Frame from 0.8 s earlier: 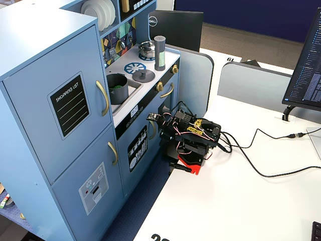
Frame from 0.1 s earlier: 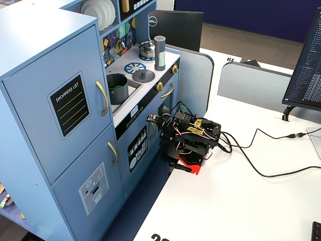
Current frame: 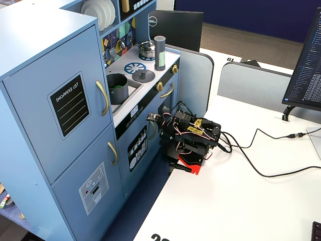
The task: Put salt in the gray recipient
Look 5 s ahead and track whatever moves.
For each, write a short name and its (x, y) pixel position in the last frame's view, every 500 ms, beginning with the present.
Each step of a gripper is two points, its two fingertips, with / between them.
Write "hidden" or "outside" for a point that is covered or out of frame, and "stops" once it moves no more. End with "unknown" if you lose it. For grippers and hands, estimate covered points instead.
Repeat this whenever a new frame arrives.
gray salt shaker: (160, 53) (160, 53) (160, 53) (160, 53) (160, 53) (153, 50) (143, 50) (122, 61) (115, 67) (112, 69) (112, 66)
black robot gripper: (160, 144)/(162, 143) (160, 91)/(165, 90) (154, 64)/(165, 61) (151, 60)/(165, 57) (146, 55)/(163, 52) (143, 47)/(157, 49) (135, 43)/(146, 49) (115, 51)/(120, 64) (108, 57)/(108, 73) (106, 59)/(106, 75) (106, 56)/(107, 72)

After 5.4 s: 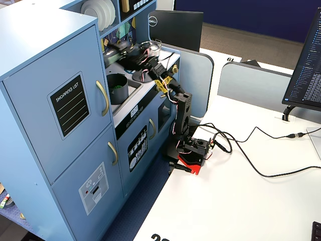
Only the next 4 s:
gray salt shaker: (115, 54) (151, 43) (158, 48) (159, 51) stops
black robot gripper: (108, 46)/(114, 59) (142, 40)/(154, 41) (150, 46)/(162, 45) (151, 48)/(163, 48) (151, 49)/(162, 49) (146, 54)/(163, 52) (146, 86)/(160, 83) (150, 137)/(155, 134) (159, 144)/(161, 143)

